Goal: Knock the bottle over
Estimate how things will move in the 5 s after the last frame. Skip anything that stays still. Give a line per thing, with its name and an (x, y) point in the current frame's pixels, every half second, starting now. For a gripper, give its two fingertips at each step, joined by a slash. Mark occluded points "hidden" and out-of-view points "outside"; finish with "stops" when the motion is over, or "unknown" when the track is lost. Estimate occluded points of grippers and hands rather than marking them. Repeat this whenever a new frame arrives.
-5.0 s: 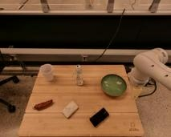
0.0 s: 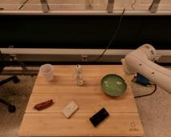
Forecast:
robot's right gripper: (126, 82)/(122, 64) (122, 81)/(117, 63) (120, 80)/(115, 63) (118, 79)/(113, 62) (113, 75)/(110, 65) (111, 73)/(108, 65) (107, 71)/(105, 67) (105, 71)/(103, 66) (103, 70)/(101, 66) (101, 70)/(99, 66) (99, 69)/(98, 65)

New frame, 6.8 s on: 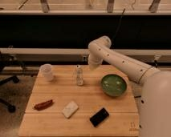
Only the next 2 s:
clear plastic bottle: (79, 76) (79, 76) (78, 76) (76, 76) (73, 76)
robot's right gripper: (93, 72)/(90, 69) (90, 74)/(86, 71) (85, 74)/(81, 71) (80, 73)/(77, 71) (78, 71)/(74, 69)

